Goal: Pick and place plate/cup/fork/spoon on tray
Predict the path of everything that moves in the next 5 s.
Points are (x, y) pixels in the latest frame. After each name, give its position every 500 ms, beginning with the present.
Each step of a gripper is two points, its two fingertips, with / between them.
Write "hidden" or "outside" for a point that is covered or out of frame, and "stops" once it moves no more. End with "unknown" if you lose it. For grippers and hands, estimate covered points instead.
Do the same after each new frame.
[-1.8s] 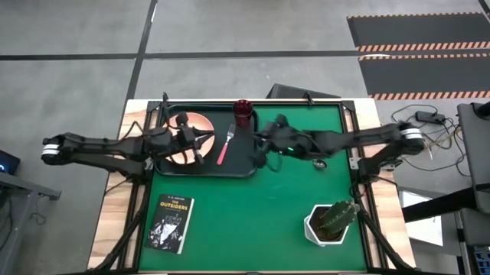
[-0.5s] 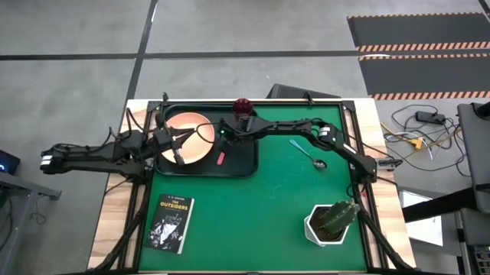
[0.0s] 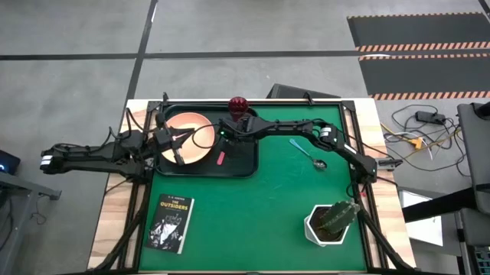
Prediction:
robot's left gripper: (195, 129)/(195, 130) (195, 129)/(195, 130) (195, 130)/(195, 130) (195, 130)/(195, 130) (195, 130)/(195, 131) (195, 130)/(195, 131) (195, 130)/(195, 130) (195, 130)/(195, 130) (203, 136)/(203, 136) (217, 164)/(217, 165) (227, 185)/(227, 185)
robot's right gripper: (233, 133)/(233, 133) (238, 136)/(238, 136) (267, 146)/(267, 146) (286, 145)/(286, 145) (296, 146)/(296, 146) (304, 154)/(308, 150) (304, 155)/(305, 154) (297, 150)/(297, 150) (275, 158)/(275, 158) (262, 190)/(262, 190) (262, 197)/(262, 197)

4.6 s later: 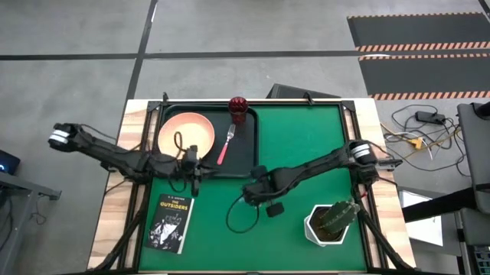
spoon with blue handle: hidden hidden hidden (261, 196) (262, 195) (263, 194) (263, 194) (264, 195) (261, 179) (245, 154) (240, 152)
robot's left gripper: (218, 170)/(218, 170) (229, 187)/(229, 187) (229, 187)/(230, 187) (241, 193)/(241, 193) (253, 196)/(253, 196) (261, 195)/(261, 197) (261, 191)/(263, 198) (261, 196)/(261, 196) (259, 182)/(259, 182) (242, 150)/(242, 150) (239, 146)/(239, 146)
robot's right gripper: (261, 193)/(261, 193) (261, 197)/(261, 197) (265, 195)/(263, 191) (269, 190)/(268, 185) (280, 178)/(280, 173) (287, 174)/(286, 170) (286, 174)/(286, 170) (286, 174)/(286, 170) (287, 174)/(287, 170) stops

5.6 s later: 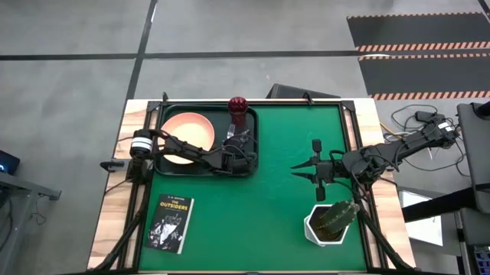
robot's left gripper: (240, 147)/(240, 147) (241, 147)/(242, 147) (236, 149)/(236, 150) (218, 142)/(218, 143) (208, 138)/(208, 139) (202, 136)/(203, 137) (202, 137)/(202, 138) stops
robot's right gripper: (291, 172)/(290, 169) (291, 173)/(291, 170) (284, 174)/(284, 171) (262, 165)/(263, 162) (247, 169)/(248, 167) (243, 161)/(244, 159) (237, 160)/(238, 158) (239, 160)/(241, 158) (231, 156)/(233, 154) (230, 157)/(231, 156) (236, 159)/(237, 157)

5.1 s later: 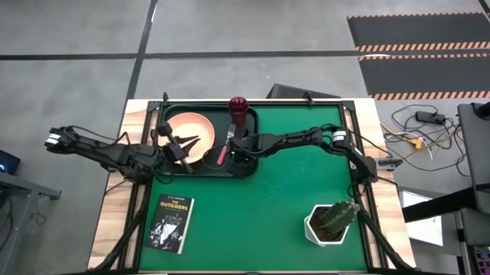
fork with pink handle: (226, 144) (226, 144) (226, 144) (226, 144) (227, 144) (229, 145) (233, 148) stops
robot's right gripper: (237, 158)/(238, 157) (237, 159)/(238, 157) (239, 160)/(240, 158) (220, 152)/(222, 151) (220, 147)/(222, 146) (223, 152)/(224, 150) (228, 156)/(229, 154) (236, 153)/(237, 151) (239, 138)/(239, 138) (236, 141)/(236, 141) (238, 143)/(238, 143)

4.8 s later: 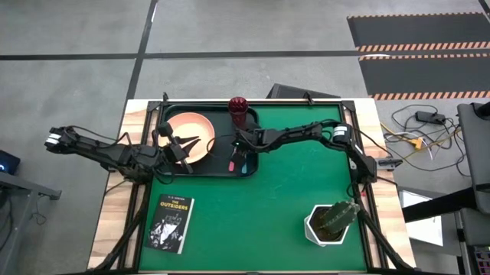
robot's left gripper: (198, 137)/(199, 138) (198, 137)/(199, 138) (198, 137)/(199, 138) (198, 137)/(199, 138) (202, 144)/(202, 144) (201, 150)/(201, 151) (192, 149)/(192, 150) (191, 159)/(191, 160) (185, 161)/(185, 162) (192, 165)/(192, 166) (194, 165)/(194, 166)
robot's right gripper: (238, 143)/(238, 143) (235, 140)/(235, 140) (237, 143)/(237, 143) (235, 142)/(235, 142) (228, 151)/(228, 151) (249, 149)/(249, 149) (285, 143)/(285, 143) (306, 142)/(306, 142) (315, 142)/(315, 142) (312, 149)/(312, 149) (309, 153)/(309, 153)

